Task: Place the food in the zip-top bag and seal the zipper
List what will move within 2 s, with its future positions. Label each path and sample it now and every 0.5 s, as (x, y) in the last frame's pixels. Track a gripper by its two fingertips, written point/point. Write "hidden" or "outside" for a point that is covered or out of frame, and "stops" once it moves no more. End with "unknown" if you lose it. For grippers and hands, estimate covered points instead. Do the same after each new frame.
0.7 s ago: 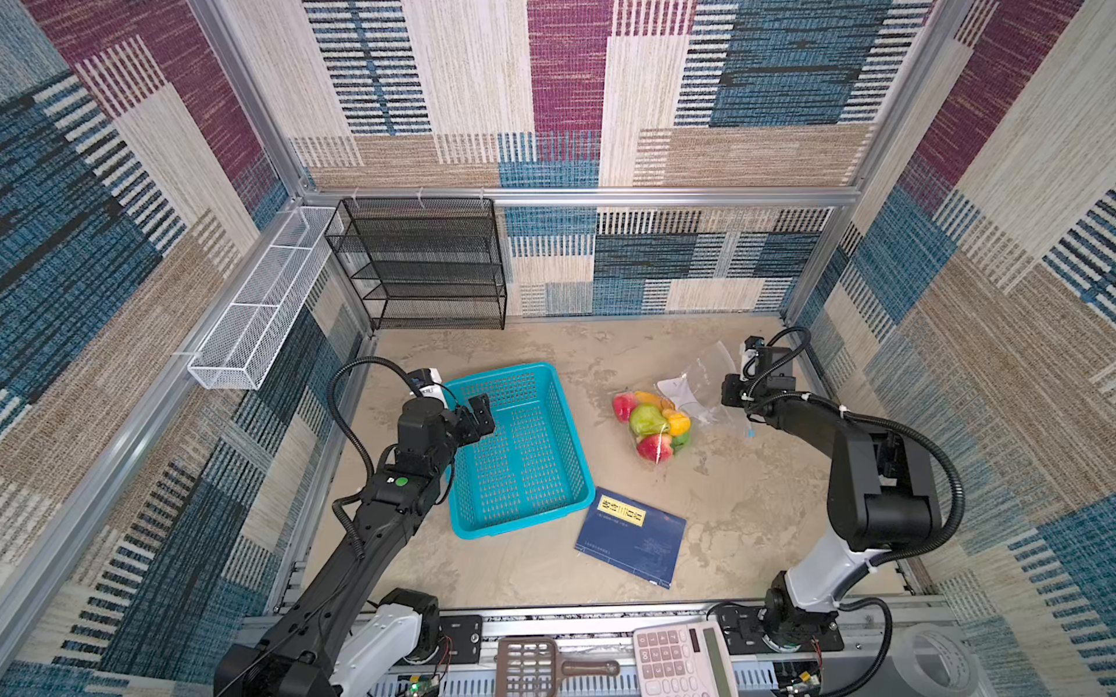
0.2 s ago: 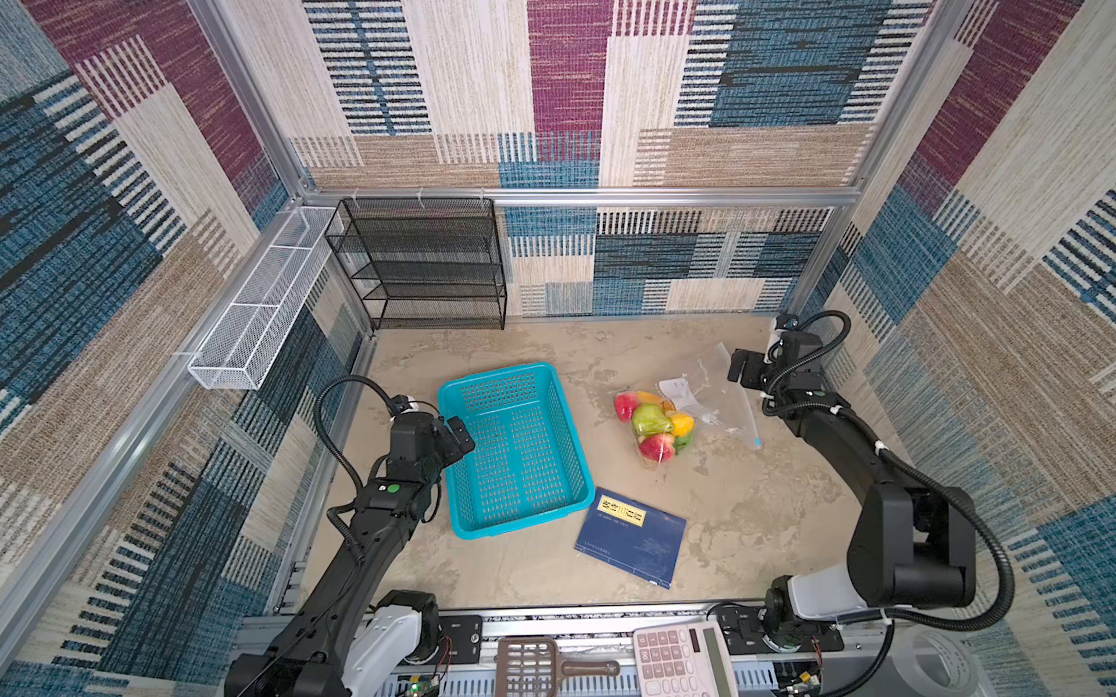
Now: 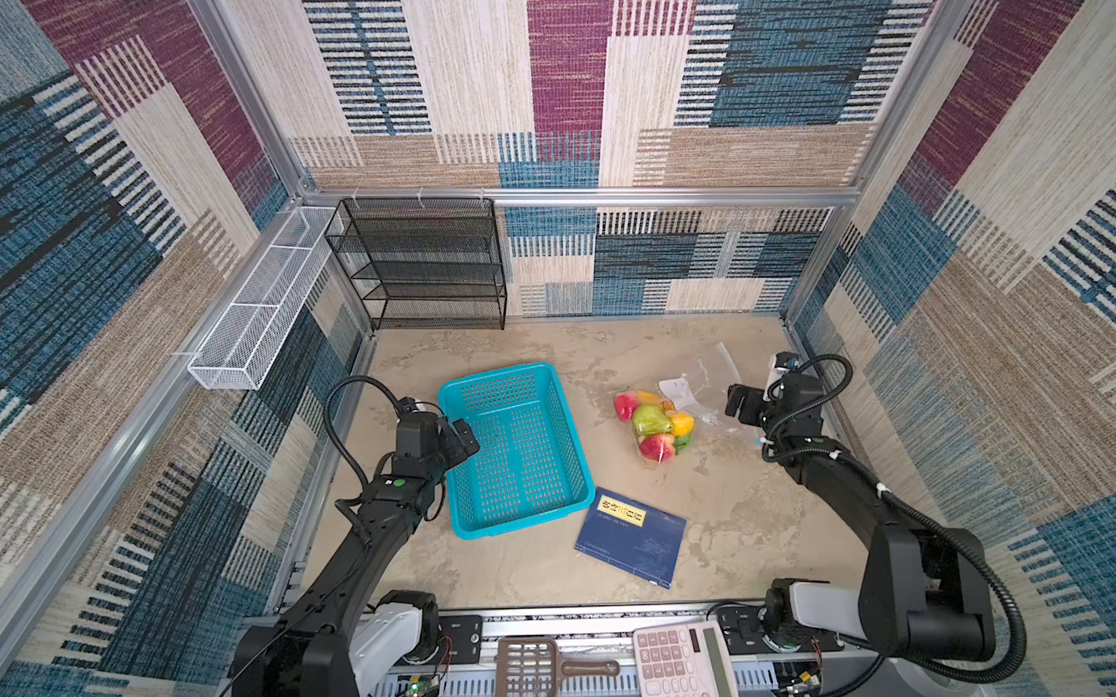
teal plastic basket: (514, 448) (527, 443) (535, 441) stops
robot's left gripper: (428, 450)/(468, 428) (469, 431)/(504, 414) (416, 442)/(458, 423) (410, 439)/(452, 431) (422, 431)/(466, 430)
robot's right gripper: (731, 387)/(775, 397) (708, 412)/(750, 414) (704, 404)/(749, 400) (715, 407)/(759, 406) (716, 406)/(760, 405)

